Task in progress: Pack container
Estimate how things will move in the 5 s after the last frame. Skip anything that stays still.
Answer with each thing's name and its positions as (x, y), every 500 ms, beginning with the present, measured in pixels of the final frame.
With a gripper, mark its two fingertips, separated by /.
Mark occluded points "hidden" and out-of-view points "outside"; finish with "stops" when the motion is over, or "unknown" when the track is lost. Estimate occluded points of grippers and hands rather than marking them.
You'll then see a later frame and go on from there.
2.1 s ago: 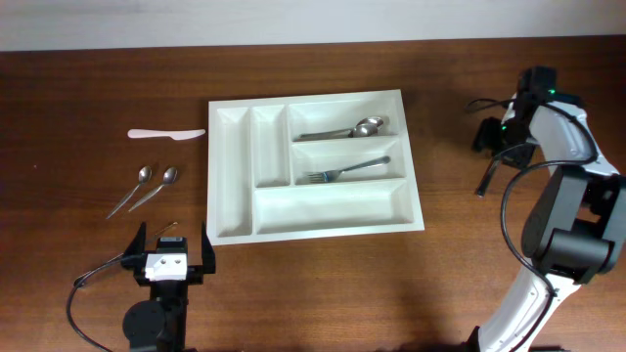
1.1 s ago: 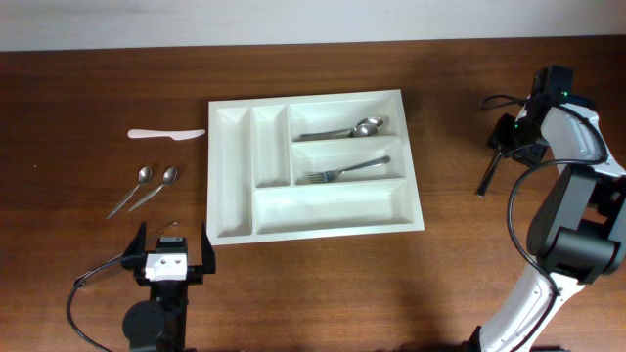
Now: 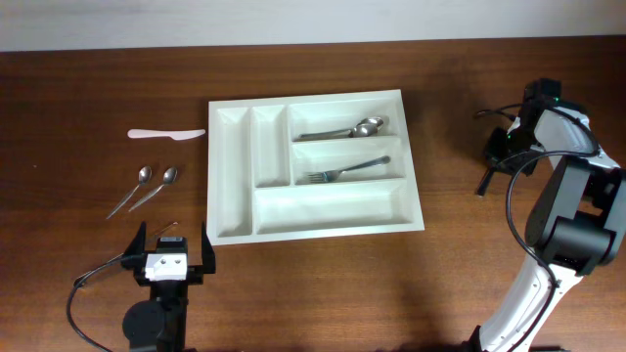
metal fork: (498, 156) (496, 161) (501, 145) (476, 123) (415, 127) (363, 142) (345, 161) (343, 166) stops
robot's left gripper: (145, 224)/(200, 223) (145, 224)/(200, 223) (145, 224)/(200, 223) (145, 224)/(200, 223) (145, 224)/(200, 223) (145, 224)/(200, 223) (145, 224)/(200, 223) (145, 224)/(200, 223) (145, 224)/(200, 223) (145, 224)/(200, 223) (134, 217)/(193, 213)
robot's right gripper: (489, 166)/(496, 169) (492, 170)/(492, 170) (500, 152)/(501, 152) (475, 131)/(475, 131) (413, 132)/(413, 131) (368, 143)/(368, 142) (344, 155)/(345, 150) (339, 149)/(345, 121) (418, 81)/(463, 73) (473, 79)/(514, 98) (472, 79)/(513, 99)

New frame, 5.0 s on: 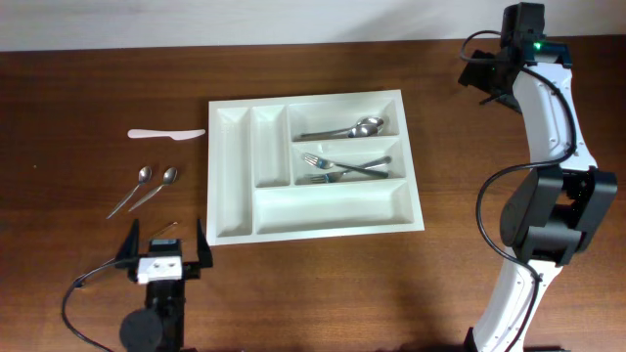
robot's left gripper: (136, 218)/(194, 214) (110, 190)/(176, 187) (132, 144)/(189, 145) (210, 138)/(247, 148) (163, 162)/(207, 148) (117, 185)/(160, 162) (126, 181)/(170, 170) (147, 168)/(189, 167) (159, 167)/(199, 170) (147, 170)/(189, 173) (141, 167)/(184, 171)

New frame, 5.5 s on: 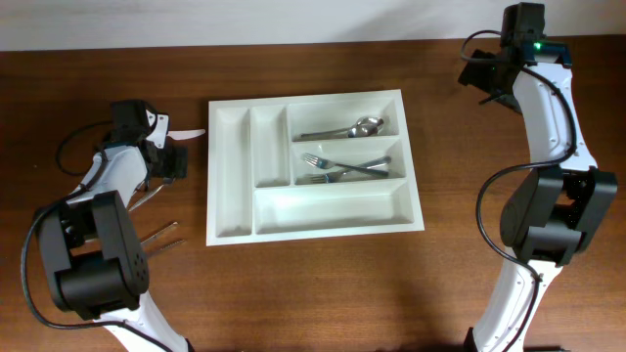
small metal teaspoon: (130, 192) hidden hidden hidden hidden hidden hidden (237, 161) (237, 166) stops
robot's left gripper: (135, 160)/(178, 163) (130, 163)/(170, 164) (137, 164)/(163, 165) (149, 166)/(149, 166) (144, 164)/(144, 164) (167, 100)/(167, 100) (233, 122)/(233, 122) (231, 136)/(237, 132) (197, 138)/(220, 127) (154, 131)/(183, 128) (149, 156)/(179, 160)

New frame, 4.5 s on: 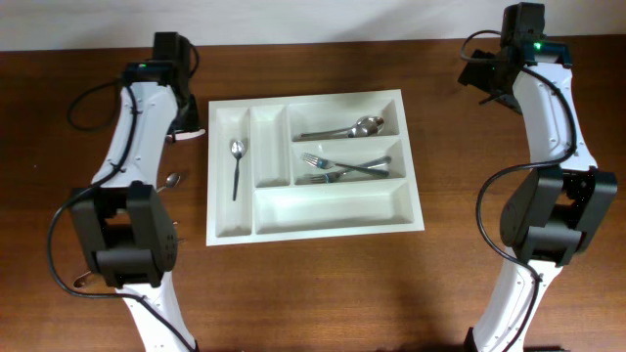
robot's left gripper: (154, 130)/(183, 127) (148, 154)/(179, 158) (156, 164)/(185, 171) (161, 175)/(189, 182) (162, 173)/(187, 179) (151, 181)/(168, 185) (155, 182)/(155, 182) (132, 136)/(132, 136) (184, 91)/(184, 91) (248, 116)/(248, 116) (240, 130)/(240, 130)

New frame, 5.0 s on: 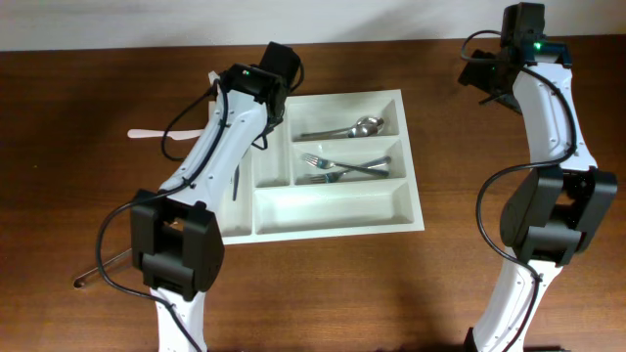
white plastic knife: (166, 134) (166, 134) (166, 134) (166, 134) (166, 134) (166, 136) (165, 145) (168, 154) (161, 161) stops
robot's left gripper: (241, 130)/(241, 130) (220, 140)/(228, 133) (162, 102)/(174, 99) (114, 114)/(128, 100) (133, 145)/(143, 125) (138, 148)/(147, 129) (144, 142)/(146, 138) (147, 158)/(152, 148) (146, 156)/(146, 156) (137, 156)/(142, 147) (130, 155)/(143, 150)

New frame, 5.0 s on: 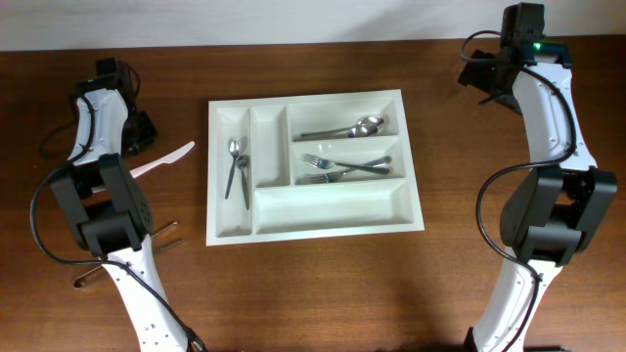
white plastic knife: (158, 161) (158, 161) (158, 161) (158, 161) (158, 161) (158, 161) (158, 161) (158, 161) (156, 160) (151, 157) (143, 155)
robot's left gripper: (130, 155)/(143, 150) (127, 153)/(144, 156) (140, 152)/(156, 161) (128, 164)/(143, 172) (127, 170)/(142, 180) (126, 162)/(140, 172) (126, 162)/(140, 173) (131, 170)/(144, 180) (132, 170)/(144, 179) (134, 174)/(142, 177) (136, 175)/(140, 175)

